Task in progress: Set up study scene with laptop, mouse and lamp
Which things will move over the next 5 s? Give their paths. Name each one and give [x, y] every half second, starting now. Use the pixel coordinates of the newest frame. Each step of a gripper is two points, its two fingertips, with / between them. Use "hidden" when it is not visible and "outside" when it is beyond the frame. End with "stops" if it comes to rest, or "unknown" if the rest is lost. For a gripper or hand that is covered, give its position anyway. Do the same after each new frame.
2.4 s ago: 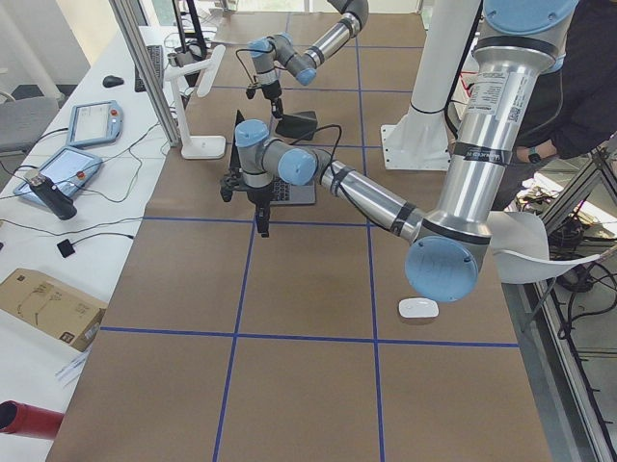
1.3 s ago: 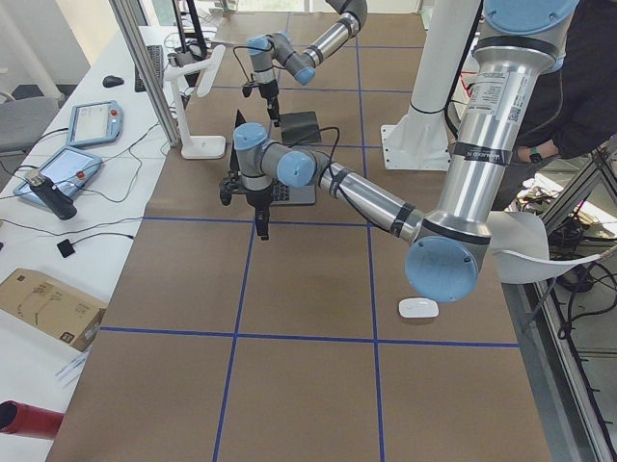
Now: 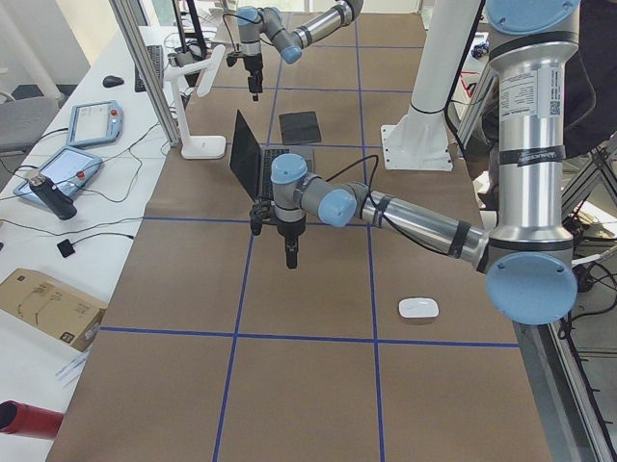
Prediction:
robot's left gripper: [316, 280]/[313, 254] [371, 304]/[362, 275] [397, 309]/[387, 281] [406, 315]/[398, 287] [415, 308]/[407, 282] [419, 308]/[411, 282] [420, 316]/[413, 290] [420, 318]/[413, 291] [420, 319]/[413, 293] stops
robot's right gripper: [259, 93]/[264, 85] [267, 82]/[272, 74] [270, 79]/[275, 71] [270, 81]/[275, 72] [271, 81]/[276, 73] stops

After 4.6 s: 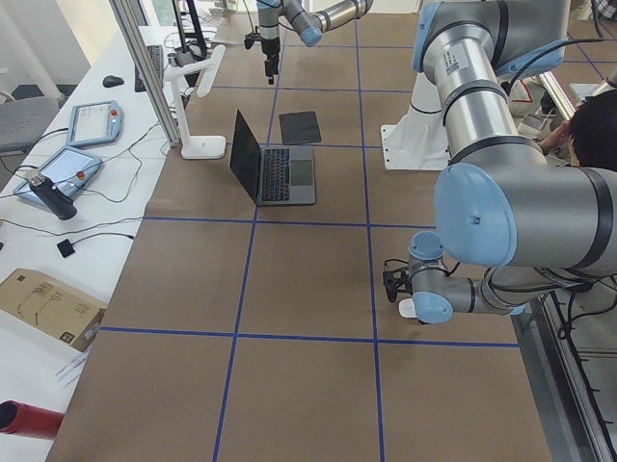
white computer mouse: [418, 308] [418, 308] [418, 306] [418, 303] [404, 268] [391, 234] [371, 196] [341, 153] [320, 132] [302, 120] [294, 118]
robot's left gripper: [421, 321]/[414, 295] [421, 321]/[415, 297] [421, 318]/[417, 300] [421, 313]/[417, 296] [424, 280]/[419, 263] [406, 242]/[400, 227] [371, 201]/[365, 187] [342, 156]/[337, 144] [320, 133]/[316, 122] [301, 121]/[299, 111] [294, 126]/[293, 117]
robot's right gripper: [273, 85]/[278, 75] [274, 85]/[278, 76] [275, 84]/[279, 75] [275, 84]/[279, 75] [280, 80]/[284, 71] [280, 80]/[284, 71] [278, 79]/[282, 70] [276, 79]/[280, 69] [276, 74]/[280, 64] [272, 68]/[278, 58] [272, 67]/[277, 57]

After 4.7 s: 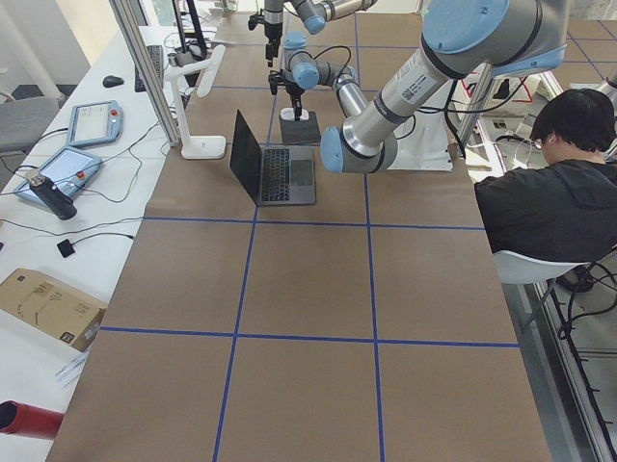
white computer mouse: [294, 115] [293, 120] [293, 126] [292, 130] [292, 130] hidden [292, 130] stops
robot's left gripper: [296, 121]/[295, 112] [293, 129]/[293, 121] [296, 131]/[296, 120] [293, 129]/[294, 115] [286, 143]/[290, 128] [254, 203]/[262, 183] [229, 277]/[240, 249] [228, 313]/[237, 279] [244, 352]/[255, 316] [243, 368]/[251, 331] [241, 357]/[247, 321]
robot's right gripper: [272, 67]/[277, 58] [272, 67]/[277, 57] [272, 67]/[277, 57] [271, 66]/[277, 56] [273, 52]/[279, 43] [287, 25]/[291, 19] [306, 13]/[309, 7] [311, 6]/outside outside stops

